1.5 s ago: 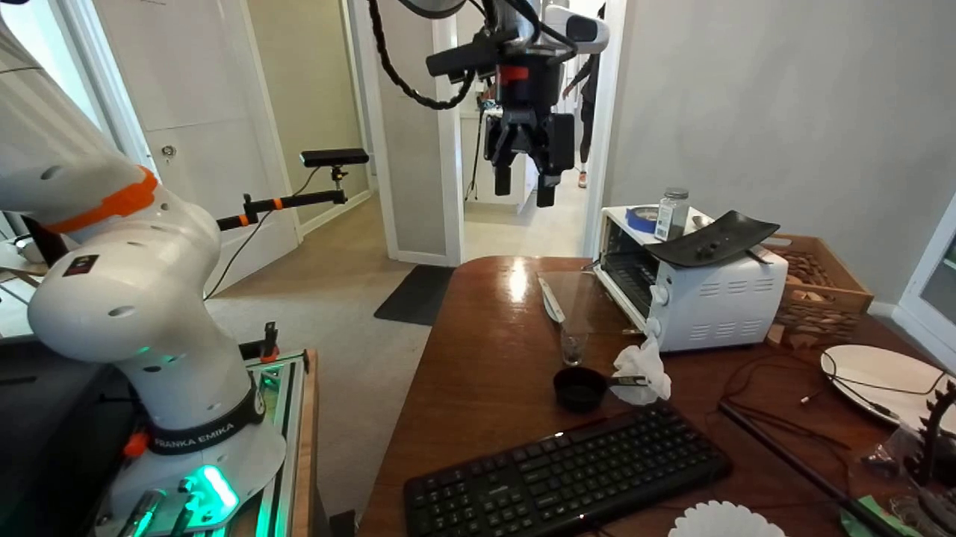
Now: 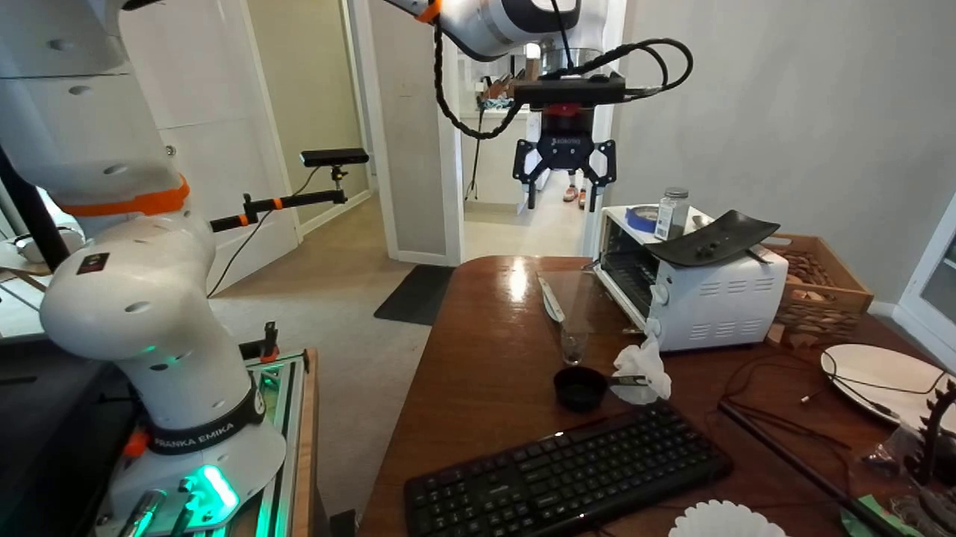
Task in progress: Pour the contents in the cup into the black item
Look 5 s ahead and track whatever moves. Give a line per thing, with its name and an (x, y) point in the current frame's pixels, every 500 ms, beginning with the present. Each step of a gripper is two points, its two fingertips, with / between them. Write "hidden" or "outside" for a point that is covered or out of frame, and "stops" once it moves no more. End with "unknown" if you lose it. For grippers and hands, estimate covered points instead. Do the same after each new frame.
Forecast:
gripper: (592, 212)/(536, 210) (595, 226)/(551, 225) (570, 235)/(529, 223) (568, 236)/(526, 223) (564, 279)/(523, 265) (566, 293)/(524, 281) (578, 293)/(535, 287) (586, 297)/(544, 292) (589, 313)/(546, 308) (595, 325)/(551, 322) (595, 334)/(551, 331)

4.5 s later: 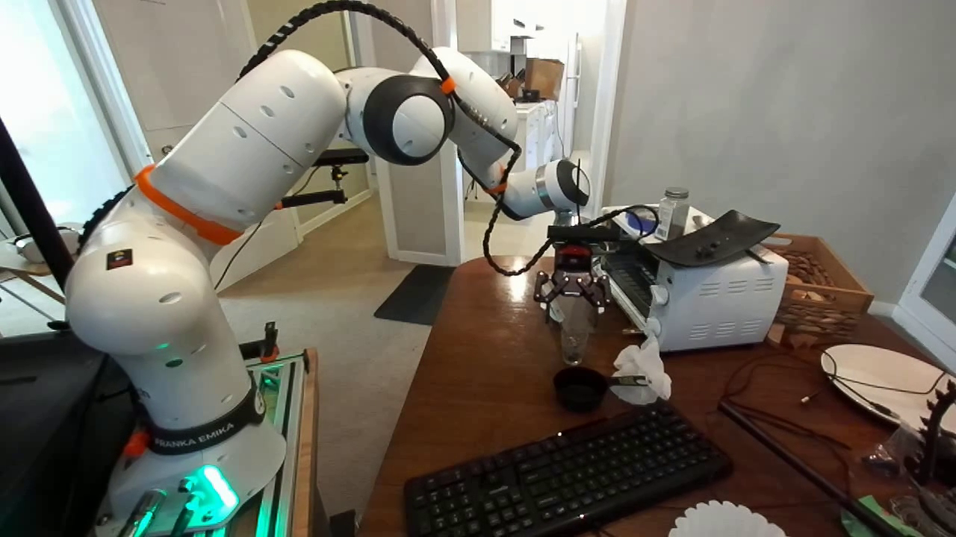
clear plastic cup: (574, 343) (574, 343) (574, 343) (574, 343) (574, 343) (574, 343) (572, 342) (568, 339) (558, 320) (555, 318) (562, 330)
small grey pieces: (572, 359) (572, 359) (572, 359) (572, 359) (572, 359) (572, 359) (571, 359) (567, 355) (556, 336) (554, 334) (561, 347)
gripper: (595, 326)/(551, 323) (595, 335)/(551, 332) (594, 346)/(551, 342) (596, 344)/(554, 341) (592, 344)/(554, 342) (593, 348)/(554, 345) (585, 354)/(560, 351) (582, 354)/(560, 352) (570, 329)/(547, 326) (560, 324)/(538, 321) (575, 348)/(552, 345)

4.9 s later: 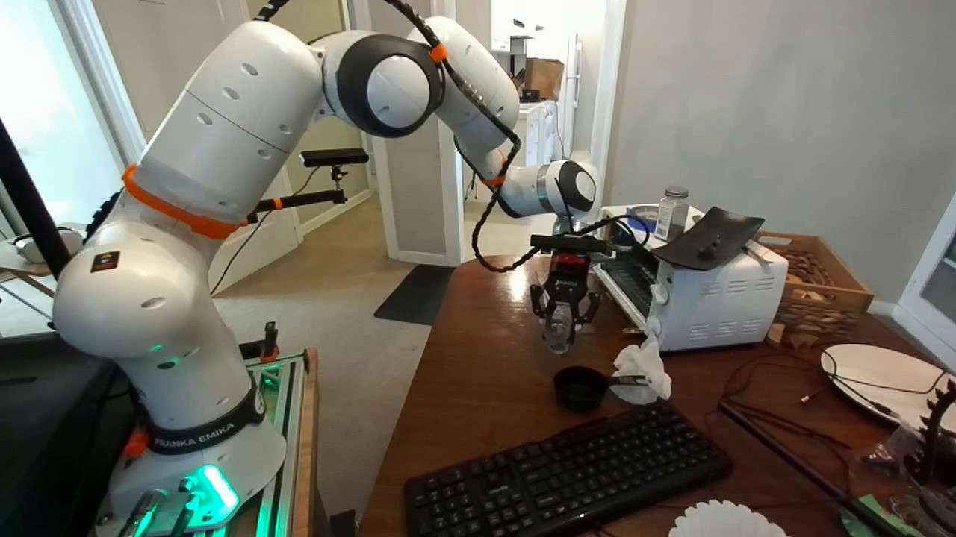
clear plastic cup: (559, 328) (569, 336) (574, 334) (574, 331) (564, 332) (557, 342) (560, 342) (564, 345) (570, 348) (575, 355) (575, 355)
small grey pieces: (557, 345) (570, 352) (577, 348) (577, 342) (567, 344) (560, 354) (563, 354) (567, 357) (573, 357) stops
gripper: (571, 343)/(548, 340) (583, 351)/(560, 349) (590, 345)/(567, 346) (593, 335)/(570, 338) (583, 332)/(560, 336) (576, 344)/(554, 347) (577, 345)/(554, 348) (584, 346)/(560, 349) (586, 347)/(563, 349) stops

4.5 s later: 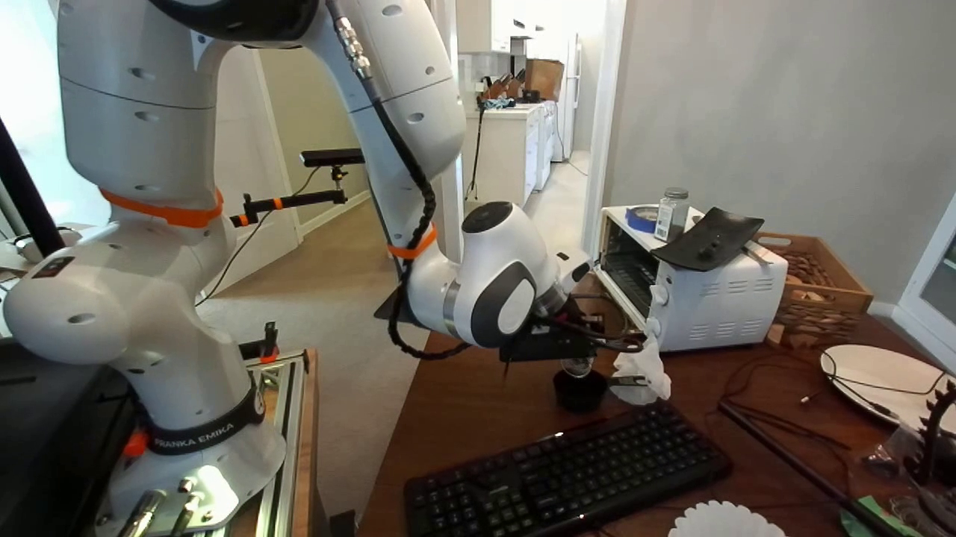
gripper: (593, 350)/(570, 352) (592, 345)/(569, 348) (591, 339)/(568, 342) (594, 337)/(570, 340) (593, 340)/(570, 342) (593, 340)/(570, 343) (593, 340)/(570, 343) (599, 337)/(575, 341) (601, 326)/(578, 330) (593, 327)/(570, 331) (589, 324)/(567, 328)

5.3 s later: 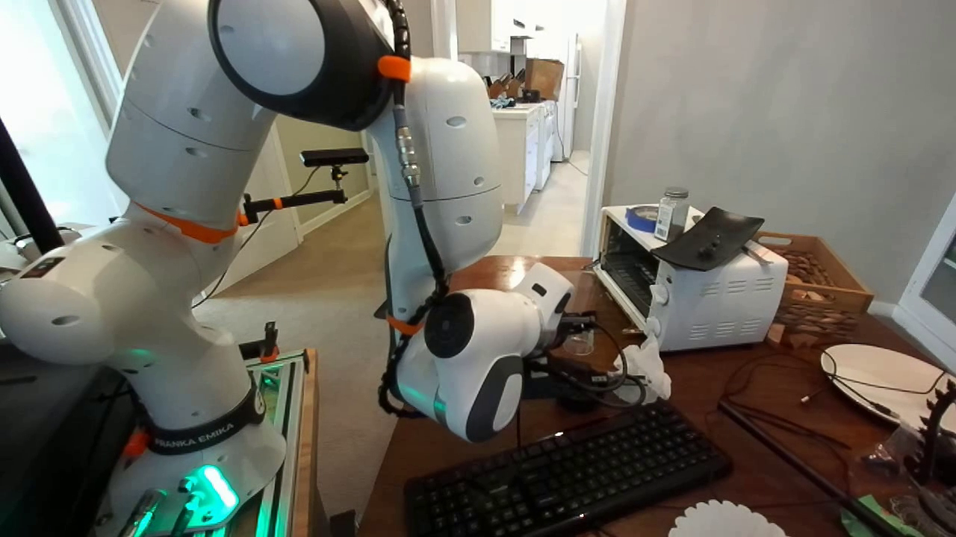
clear plastic cup: (575, 340) (579, 337) (583, 337) (576, 364) (562, 382) (541, 355) (521, 328) (489, 360) (474, 389) (472, 353) (470, 317)
gripper: (590, 322)/(567, 327) (594, 318)/(572, 323) (598, 316)/(576, 322) (598, 340)/(575, 342) (580, 361)/(557, 362) (574, 324)/(550, 330) (538, 322)/(515, 330) (510, 362)/(487, 368) (494, 400)/(467, 402) (472, 401)/(441, 396) (487, 324)/(452, 316)

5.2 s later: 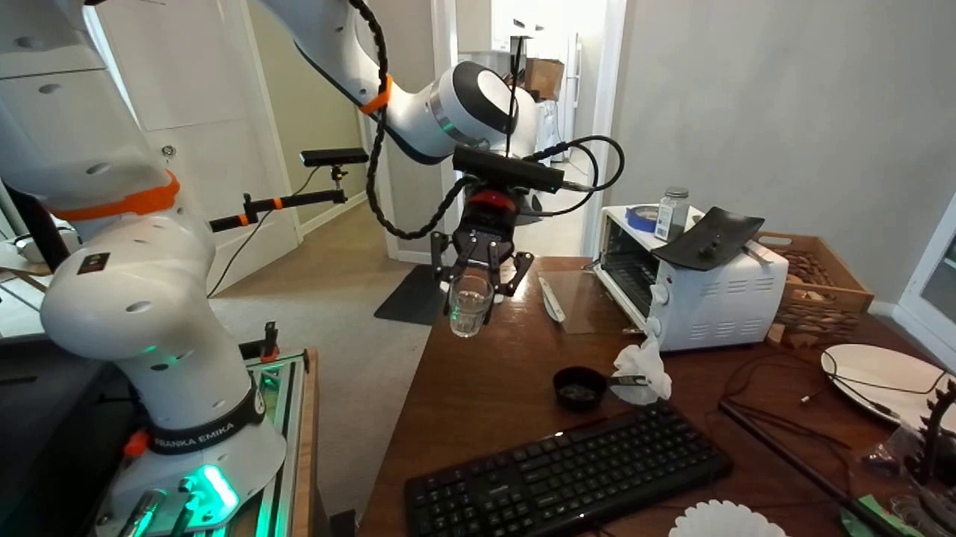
clear plastic cup: (469, 303) (489, 309) (509, 315) (524, 324) (529, 333) (528, 339) (525, 347) stops
gripper: (486, 322)/(452, 314) (504, 333)/(471, 327) (532, 331)/(503, 329) (542, 335)/(516, 336) (546, 344)/(521, 345) (540, 358)/(515, 359) (535, 369)/(511, 369) (537, 367)/(514, 367) (539, 366)/(516, 367) (543, 366)/(514, 367) (548, 362)/(504, 363)

